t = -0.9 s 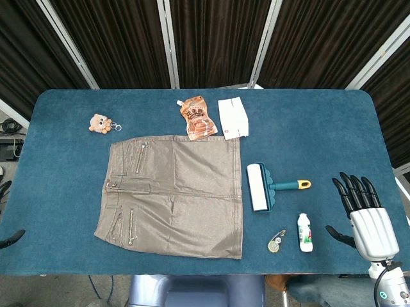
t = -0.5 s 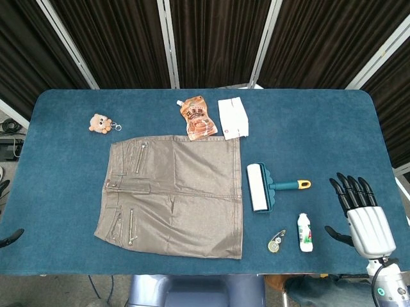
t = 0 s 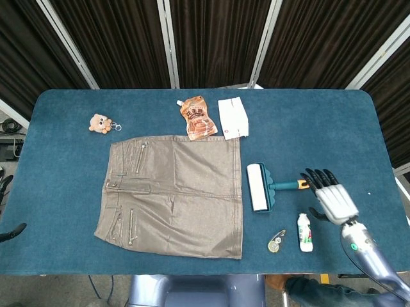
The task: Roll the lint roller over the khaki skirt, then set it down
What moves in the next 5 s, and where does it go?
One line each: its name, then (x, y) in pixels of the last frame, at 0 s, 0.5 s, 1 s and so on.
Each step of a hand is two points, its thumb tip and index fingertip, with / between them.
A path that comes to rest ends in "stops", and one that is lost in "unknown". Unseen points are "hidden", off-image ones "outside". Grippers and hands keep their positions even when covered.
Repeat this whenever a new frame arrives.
teal lint roller: (268, 187) (268, 187) (268, 187) (266, 184) (248, 183) (210, 200) (191, 215) (219, 193) (215, 200) (189, 223) (211, 206)
right robot hand: (310, 209)/(301, 173) (293, 196)/(281, 168) (285, 193)/(272, 170) (286, 190)/(277, 173) (269, 184)/(260, 170) (226, 194)/(217, 183) (203, 206)/(195, 199) (230, 187)/(223, 179) (227, 192)/(220, 185) (199, 212)/(192, 206) (222, 196)/(215, 190)

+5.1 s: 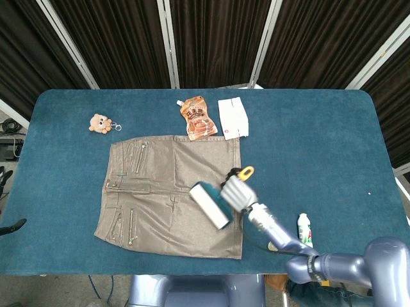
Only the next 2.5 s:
teal lint roller: (218, 200) (218, 206) (199, 223) (206, 218) (244, 191) (264, 179)
left robot hand: (26, 219)/(12, 171) (28, 219)/(16, 171) (27, 220)/(14, 171) (28, 221)/(15, 172) (31, 221)/(19, 172) (32, 222)/(20, 173)
right robot hand: (229, 191)/(222, 185) (229, 197)/(222, 190) (208, 211)/(202, 205) (216, 207)/(209, 201) (257, 185)/(251, 177) (276, 177)/(271, 160)

